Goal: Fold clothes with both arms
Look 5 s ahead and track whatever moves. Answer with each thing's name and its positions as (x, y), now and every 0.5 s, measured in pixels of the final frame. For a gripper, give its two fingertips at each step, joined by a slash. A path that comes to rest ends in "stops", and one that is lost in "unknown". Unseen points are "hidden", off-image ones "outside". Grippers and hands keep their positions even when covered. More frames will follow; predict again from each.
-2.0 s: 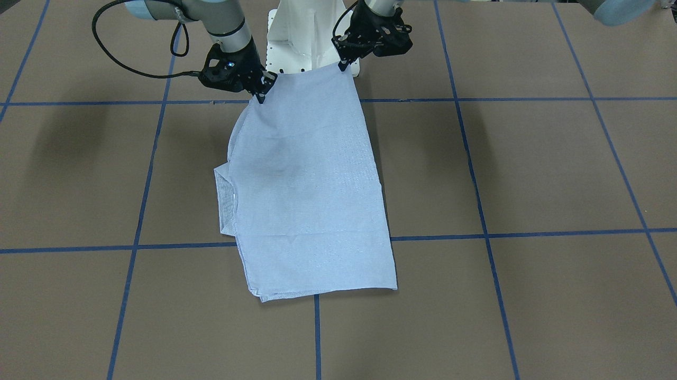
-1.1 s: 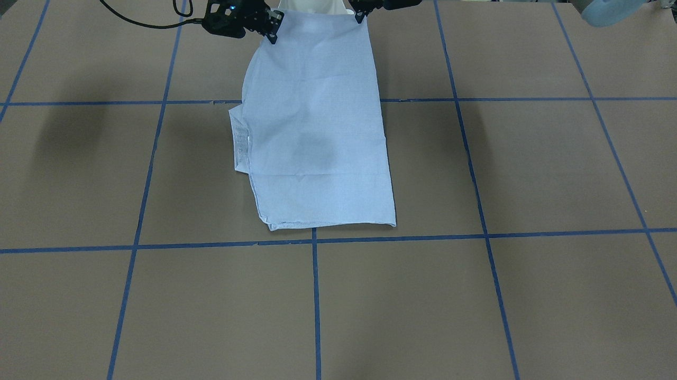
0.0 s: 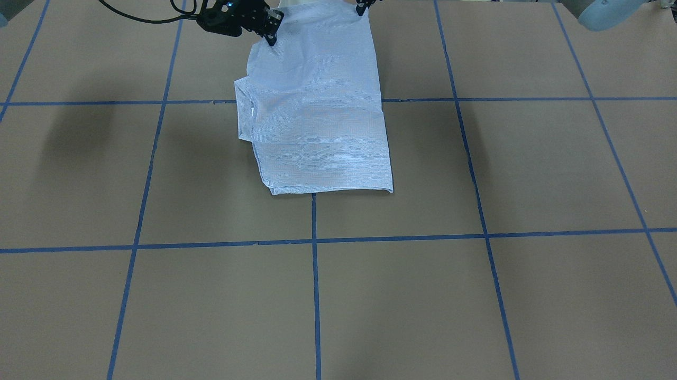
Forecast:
light blue striped shirt: (316, 103) (318, 118) (320, 132) (321, 146) (322, 149) (323, 152) (324, 155) (325, 157) (326, 160) (326, 163) (327, 166)
robot's left gripper: (360, 15)/(359, 15) (369, 59)/(368, 59) (375, 100)/(375, 100) (384, 111)/(383, 111) (393, 119)/(392, 119) (396, 130)/(395, 131) (395, 145)/(395, 145) (427, 159)/(411, 166) (472, 166)/(440, 178) (485, 169)/(453, 182) (486, 170)/(454, 183)
robot's right gripper: (273, 45)/(271, 44) (271, 85)/(269, 84) (273, 120)/(272, 120) (278, 142)/(277, 141) (294, 165)/(292, 164) (302, 186)/(300, 185) (302, 196)/(300, 195) (312, 199)/(287, 191) (335, 175)/(300, 168) (347, 179)/(311, 178) (348, 221)/(310, 225)

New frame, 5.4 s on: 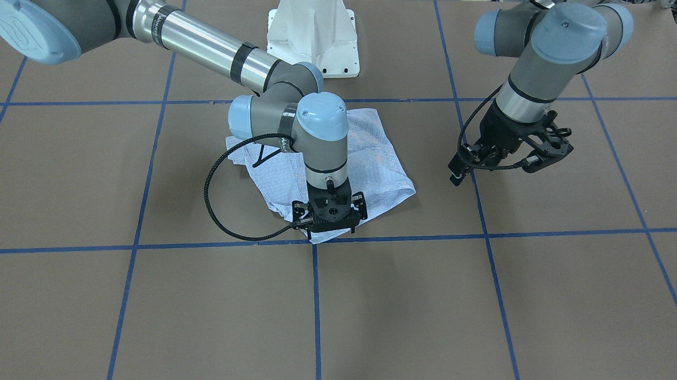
robot's left gripper: (490, 171)/(457, 184) (545, 187)/(504, 193) outside/(631, 204) outside outside outside outside outside stops
robot's right gripper: (351, 236)/(311, 243) (286, 244)/(237, 251) (51, 248)/outside outside outside outside outside outside outside outside outside

